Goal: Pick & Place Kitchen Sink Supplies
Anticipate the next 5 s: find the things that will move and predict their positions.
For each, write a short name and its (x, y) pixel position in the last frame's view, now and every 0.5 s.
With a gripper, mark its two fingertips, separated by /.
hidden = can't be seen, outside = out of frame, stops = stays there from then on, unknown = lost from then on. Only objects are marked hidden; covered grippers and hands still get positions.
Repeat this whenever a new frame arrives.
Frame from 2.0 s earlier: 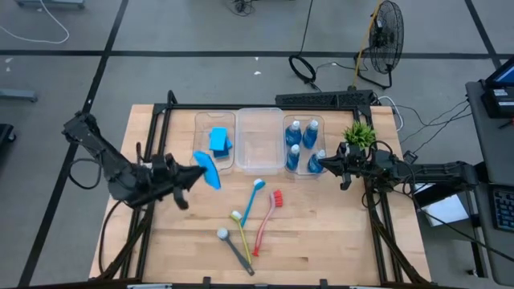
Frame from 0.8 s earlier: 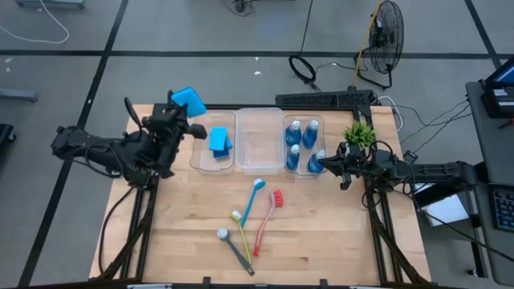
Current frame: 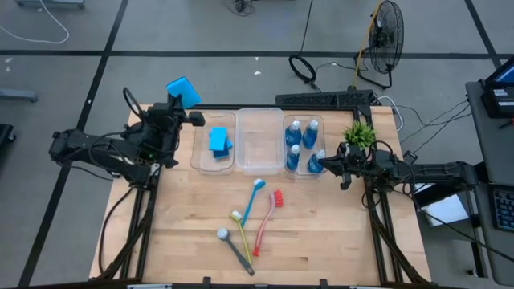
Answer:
blue sponge: (184, 93) (201, 106) (204, 120) (212, 139) (212, 146) (209, 150) stops
robot's left gripper: (179, 94)/(179, 94) (193, 105)/(193, 105) (200, 120)/(200, 120) (207, 140)/(207, 140) (207, 143)/(209, 143) (205, 140)/(214, 140) (218, 146)/(224, 147) (218, 177)/(222, 180) (224, 194)/(232, 194) (214, 232)/(229, 230) (220, 244)/(233, 241)

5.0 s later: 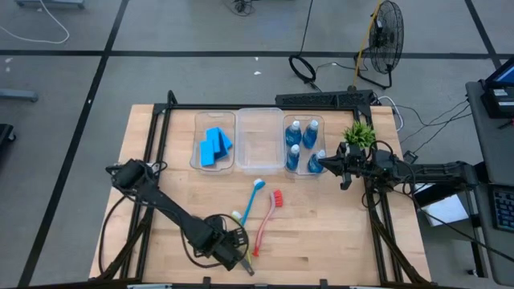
gray dish brush: (235, 250) (235, 250) (239, 247) (240, 245) (240, 245) (239, 244) (232, 239) (226, 234) (226, 212) (239, 212) (249, 186)
robot's left gripper: (220, 244)/(233, 241) (225, 242)/(238, 238) (230, 236)/(243, 234) (228, 239)/(241, 236) (232, 240)/(245, 238) (231, 240)/(243, 238) (227, 234)/(230, 233) (221, 224)/(223, 224) (230, 199)/(233, 201) (248, 200)/(249, 203) (253, 201)/(255, 204)

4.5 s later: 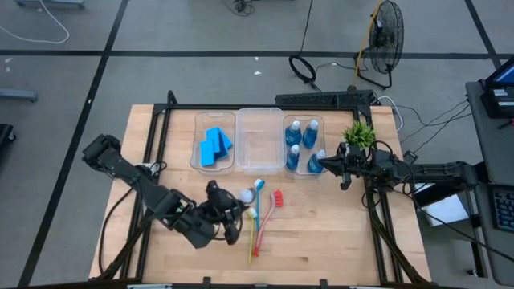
gray dish brush: (239, 212) (249, 186) (259, 161) (256, 117) (263, 132) (263, 135) (263, 140) (263, 144) stops
robot's left gripper: (248, 200)/(249, 203) (253, 201)/(255, 204) (262, 151)/(264, 153) (258, 108)/(261, 109) (265, 122)/(267, 124) (265, 129)/(267, 130) (266, 128)/(270, 131) (269, 113)/(276, 119) (264, 130)/(272, 139) (255, 171)/(262, 177) (253, 206)/(260, 210)

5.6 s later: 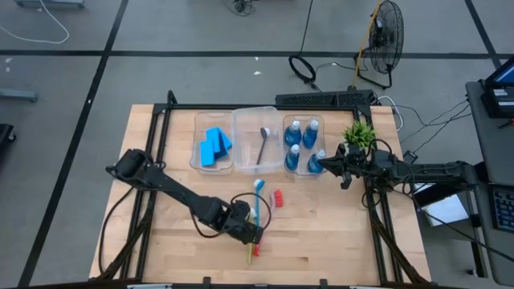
green dish brush: (252, 234) (252, 234) (249, 236) (246, 236) (242, 234) (238, 227) (238, 216) (247, 217) (259, 222) (263, 225) (265, 186)
robot's left gripper: (244, 229)/(256, 234) (245, 225)/(257, 228) (243, 224)/(252, 227) (243, 226)/(247, 228) (243, 227)/(244, 228) (240, 217)/(241, 218) (249, 207)/(249, 208) (253, 202)/(254, 203) (269, 212)/(269, 213) (273, 227)/(273, 229) (273, 177)/(274, 178)

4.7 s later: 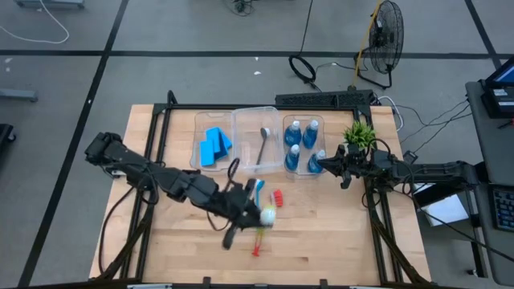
green dish brush: (263, 226) (267, 160) (257, 129) (257, 129) (257, 135) (258, 139) (259, 141) (260, 142) stops
robot's left gripper: (274, 223)/(274, 224) (273, 156)/(273, 156) (262, 119)/(263, 120) (258, 113)/(259, 113) (262, 124)/(263, 124) (265, 129)/(266, 129) (265, 129)/(266, 130) (266, 126)/(270, 128) (265, 119)/(273, 124) (265, 121)/(271, 126) (264, 168)/(270, 174)

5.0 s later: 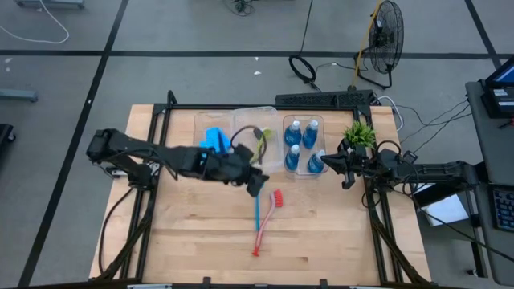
blue dish brush: (258, 203) (258, 203) (258, 203) (258, 203) (259, 204) (259, 206) (253, 207) (249, 210) (254, 217) (264, 227) (268, 237)
robot's left gripper: (264, 168)/(270, 174) (261, 198)/(269, 202) (254, 203)/(262, 206) (255, 200)/(263, 203) (253, 209)/(258, 211) (252, 214)/(253, 214) (246, 210)/(247, 210) (245, 213)/(246, 214) (249, 215)/(250, 216) (265, 227)/(265, 228) (275, 236)/(275, 238)

